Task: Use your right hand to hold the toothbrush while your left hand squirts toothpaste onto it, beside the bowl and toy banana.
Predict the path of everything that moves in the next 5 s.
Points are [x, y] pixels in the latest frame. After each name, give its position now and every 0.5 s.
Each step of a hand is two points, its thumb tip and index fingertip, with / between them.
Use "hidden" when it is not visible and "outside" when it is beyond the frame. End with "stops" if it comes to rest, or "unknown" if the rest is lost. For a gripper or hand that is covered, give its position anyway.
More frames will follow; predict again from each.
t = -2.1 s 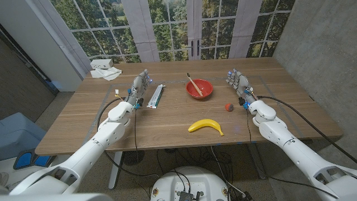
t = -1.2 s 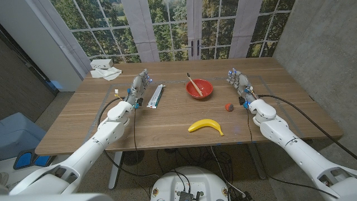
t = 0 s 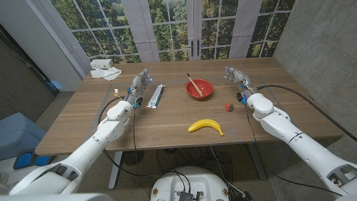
right robot hand: [226, 67]/[225, 70] [223, 65]/[222, 68] [219, 66]/[217, 68] [214, 67]/[212, 69] [210, 68]/[207, 69] [207, 70]/[204, 71] [204, 71]/[200, 73] [202, 73]/[198, 75] [201, 76]/[197, 77] [200, 78]/[196, 79] [198, 80]/[195, 80]

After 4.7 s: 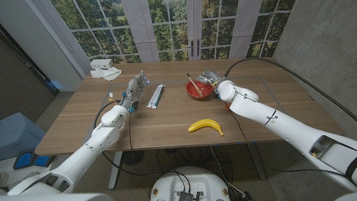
right robot hand: [199, 79]/[196, 79] [197, 80]/[195, 80] [196, 82]/[196, 81] [195, 83]/[196, 81] [195, 84]/[197, 82] [195, 85]/[197, 83] [195, 87]/[197, 84] [194, 87]/[197, 84] [193, 87]/[197, 84] [193, 86]/[196, 83] [192, 84]/[195, 81]

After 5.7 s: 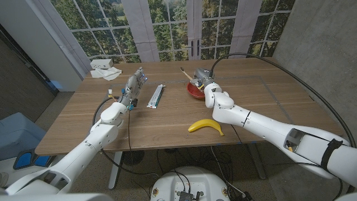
left robot hand: [141, 68]/[142, 71] [140, 69]/[143, 72] [140, 72]/[145, 75] [141, 77]/[148, 79] [144, 80]/[151, 82] [149, 82]/[151, 84] [152, 85]/[152, 85] [155, 87]/[152, 86] [158, 89]/[152, 87] [159, 91]/[151, 89] [159, 93]/[149, 90]

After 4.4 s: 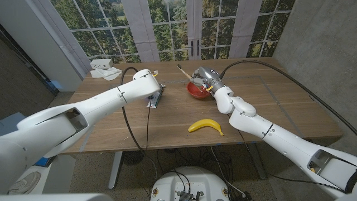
white and teal toothpaste tube: [156, 97] [156, 97] [156, 97] [156, 97] [156, 97] [153, 96] [153, 94] hidden hidden hidden [150, 83]
left robot hand: [159, 90]/[151, 89] [159, 92]/[149, 90] [159, 93]/[148, 91] [159, 94]/[148, 92] [159, 95]/[149, 93] [157, 95]/[150, 92] [157, 94]/[150, 90] [156, 91]/[150, 88] [155, 89]/[149, 85] [154, 86]/[147, 83] [153, 84]/[146, 81]

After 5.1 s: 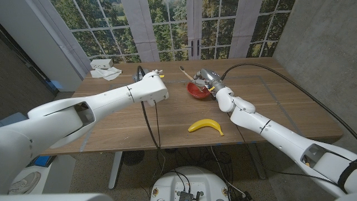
wooden toothbrush: [192, 79] [192, 79] [191, 79] [189, 80] [187, 80] stops
white and teal toothpaste tube: [150, 83] [149, 82] [149, 81] [151, 80] [151, 81] [153, 81] [155, 81] [160, 81] [163, 82] [167, 82] [170, 83]
left robot hand: [152, 84]/[146, 80] [152, 83]/[146, 79] [151, 82]/[146, 78] [152, 80]/[148, 76] [152, 79]/[150, 76] [153, 79]/[152, 76] [155, 78]/[155, 76] [158, 79]/[160, 77] [161, 82]/[162, 78] [166, 84]/[165, 79] [169, 84]/[168, 79]
right robot hand: [192, 82]/[195, 78] [192, 82]/[195, 78] [191, 82]/[194, 78] [189, 82]/[192, 79] [187, 82]/[190, 78] [187, 81]/[189, 78] [186, 81]/[189, 77] [185, 83]/[188, 78] stops

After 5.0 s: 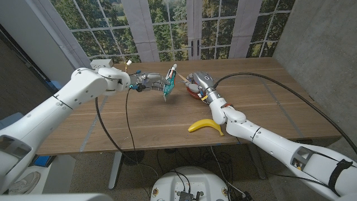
left robot hand: [169, 84]/[168, 79] [170, 83]/[170, 78] [169, 82]/[170, 78] [169, 80]/[170, 78] [169, 79]/[171, 78] stops

